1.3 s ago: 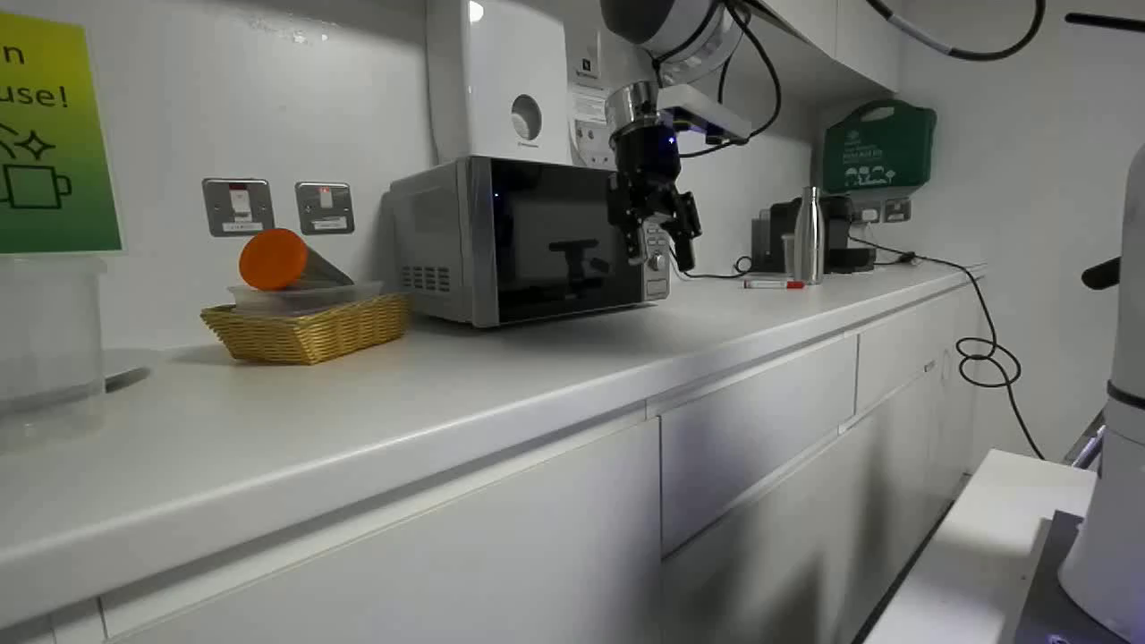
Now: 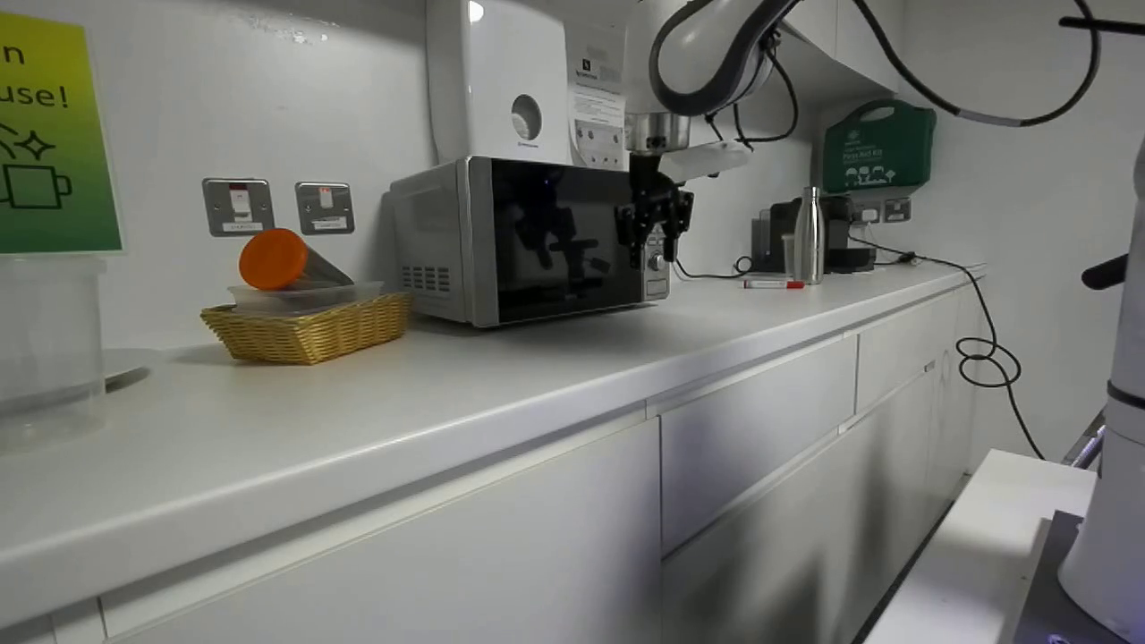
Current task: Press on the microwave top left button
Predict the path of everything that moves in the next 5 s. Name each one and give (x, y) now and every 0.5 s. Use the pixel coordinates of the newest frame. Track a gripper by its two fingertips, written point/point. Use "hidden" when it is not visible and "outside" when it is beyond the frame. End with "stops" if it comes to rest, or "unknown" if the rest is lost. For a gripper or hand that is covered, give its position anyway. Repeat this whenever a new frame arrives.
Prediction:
gripper: (668, 259)/(638, 270) (651, 233)/(645, 234) (678, 212)/(678, 212) (660, 207)/(659, 207) (665, 207)/(665, 207) (667, 214)/(667, 214) (657, 211)/(656, 211) stops

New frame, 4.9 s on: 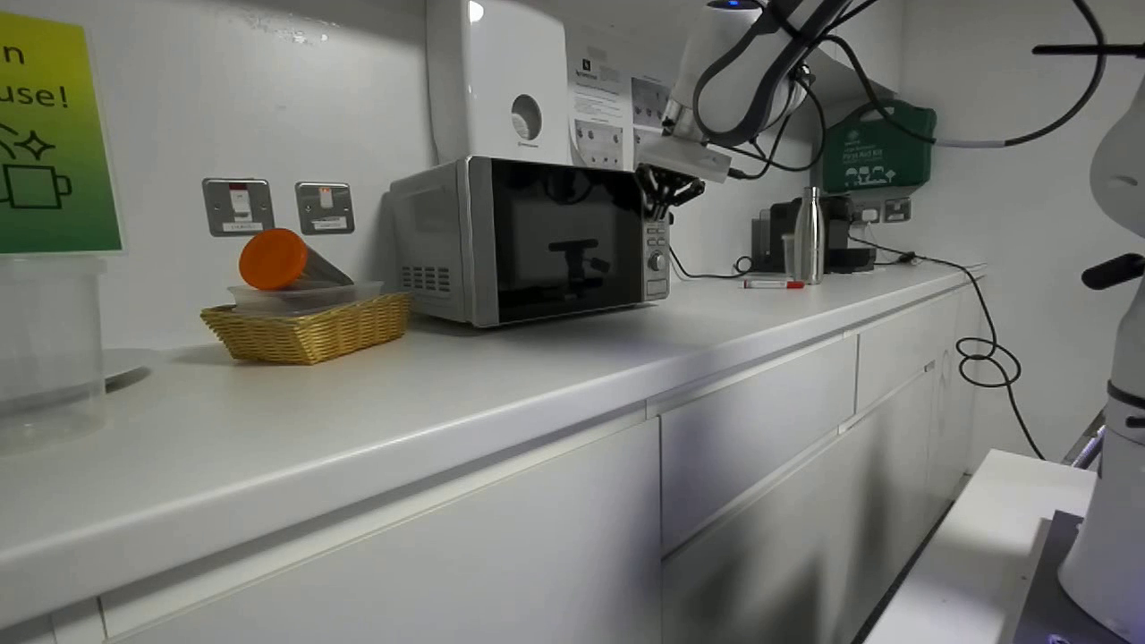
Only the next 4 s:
gripper: (655, 217)/(655, 217) (655, 217)/(655, 217) (655, 217)/(655, 217) (655, 217)/(655, 217) (655, 217)/(655, 217) (657, 227)/(656, 227) (633, 243)/(632, 243) (620, 249)/(620, 249) (698, 255)/(697, 255)

